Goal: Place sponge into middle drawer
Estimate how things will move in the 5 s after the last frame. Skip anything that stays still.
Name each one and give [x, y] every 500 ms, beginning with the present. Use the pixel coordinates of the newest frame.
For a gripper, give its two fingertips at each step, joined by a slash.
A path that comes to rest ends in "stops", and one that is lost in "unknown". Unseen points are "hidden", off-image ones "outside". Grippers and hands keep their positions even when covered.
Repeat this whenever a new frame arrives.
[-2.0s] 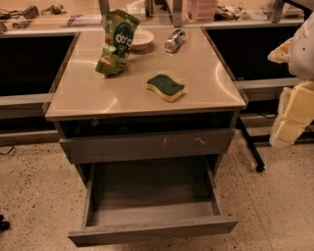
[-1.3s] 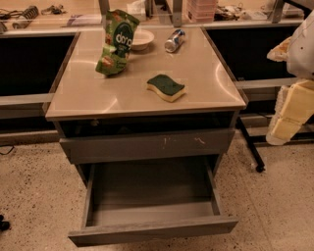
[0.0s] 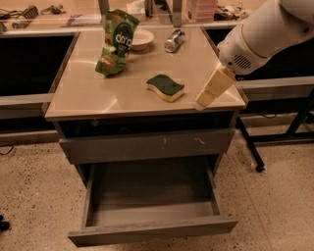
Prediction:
green and yellow sponge: [166, 88] [166, 88] [166, 88] [166, 88] [166, 88] [166, 88] [166, 87] [166, 83] [162, 76] [160, 77] [158, 77]
robot gripper: [197, 107]/[219, 49] [185, 104]/[209, 53] [173, 101]/[199, 56] [163, 98]/[191, 60] [157, 97]/[184, 63] [153, 96]/[177, 69] [154, 97]/[173, 79] [155, 92]/[170, 76] [155, 84]/[167, 68] [153, 84]/[166, 68] [152, 85]/[164, 69]

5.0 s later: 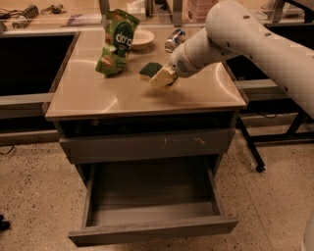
green and yellow sponge: [158, 77] [160, 84] [170, 97] [176, 111] [177, 127] [176, 160] [178, 180] [176, 183] [174, 188] [171, 187] [168, 191]
robot gripper: [152, 85]/[164, 69] [156, 93]/[164, 72] [168, 107]/[169, 82] [176, 123]/[173, 95] [177, 139]/[171, 112] [175, 172]/[172, 145] [175, 192]/[174, 166] [173, 195]/[173, 169] [171, 200]/[171, 175] [168, 198]/[169, 175] [165, 202]/[165, 178]

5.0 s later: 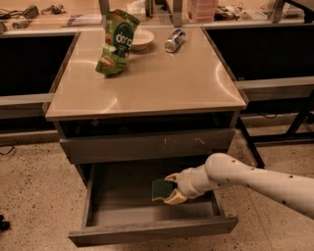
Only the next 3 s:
green and yellow sponge: [168, 191] [162, 193] [158, 192] stops
robot gripper: [165, 202]/[165, 178] [160, 203]/[160, 181] [156, 201]/[155, 180] [156, 200]/[155, 179] [157, 203]/[156, 176] [159, 208]/[157, 172] [161, 214]/[158, 168]

